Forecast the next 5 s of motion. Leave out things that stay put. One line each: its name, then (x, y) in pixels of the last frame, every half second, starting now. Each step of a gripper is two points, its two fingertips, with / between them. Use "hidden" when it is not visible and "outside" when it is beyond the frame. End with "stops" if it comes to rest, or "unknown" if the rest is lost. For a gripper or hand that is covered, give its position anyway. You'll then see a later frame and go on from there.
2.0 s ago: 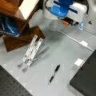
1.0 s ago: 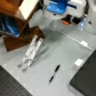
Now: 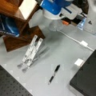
cream-colored book: (29, 6) (29, 6) (29, 6) (29, 6) (29, 6) (29, 6) (29, 6) (29, 6) (29, 6) (28, 6) (31, 9)
gripper: (46, 6)/(59, 15) (42, 3)/(55, 12) outside/(50, 8) outside/(48, 4) outside/(43, 2) outside/(44, 1) outside/(44, 2) outside/(44, 2) outside outside (42, 1)/(43, 1)

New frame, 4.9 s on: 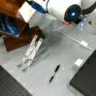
cream-colored book: (30, 8) (35, 12) (39, 17) (43, 22) (41, 28) (40, 33) (38, 37) (36, 39) (34, 43) (32, 49) (31, 53)
gripper: outside/(42, 0) (48, 5)/(48, 6) (54, 11)/(54, 12) (52, 16)/(53, 16) (50, 23)/(51, 23) (48, 30)/(49, 30) (46, 33)/(47, 33) (44, 35)/(44, 35) (43, 37)/(43, 37) (43, 38)/(43, 38) (40, 37)/(46, 38)

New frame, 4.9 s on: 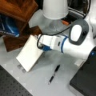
gripper: (40, 37)/(45, 38) (39, 37)/(47, 39) (48, 35)/(57, 37) (54, 31)/(63, 35) (61, 26)/(72, 32) (67, 26)/(78, 33) (72, 22)/(83, 30) (77, 20)/(89, 27) (82, 22)/(93, 27) (82, 23)/(93, 28) (82, 29)/(88, 31)

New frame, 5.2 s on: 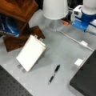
gripper: (84, 31)/(85, 32) (84, 35)/(84, 35) (83, 37)/(83, 37) (82, 39)/(82, 39) (83, 40)/(83, 40) (81, 42)/(82, 42) (79, 44)/(79, 44) (79, 44)/(80, 44) (81, 40)/(81, 40) (81, 39)/(81, 39) (82, 38)/(82, 38)

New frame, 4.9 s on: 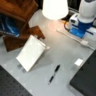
gripper: (82, 38)/(82, 38) (83, 36)/(83, 36) (83, 33)/(83, 33) (80, 31)/(86, 34) (76, 30)/(88, 35) (73, 36)/(87, 41) (71, 40)/(85, 45) (70, 46)/(85, 48) (68, 49)/(79, 49) (71, 55)/(81, 55) (72, 58)/(81, 59)

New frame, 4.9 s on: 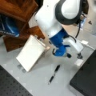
black laptop lid with white tab: (87, 77) (87, 77) (87, 77) (87, 77) (87, 77) (87, 77) (87, 77) (87, 77) (87, 76) (88, 76) (89, 75)
gripper: (72, 58)/(81, 58) (73, 61)/(81, 60) (76, 61)/(83, 60) (79, 62)/(86, 60) (80, 63)/(87, 60) (80, 64)/(87, 61) (80, 65)/(85, 62) (81, 64)/(82, 64) (81, 65)/(81, 64) (82, 64)/(82, 64) (84, 62)/(85, 62)

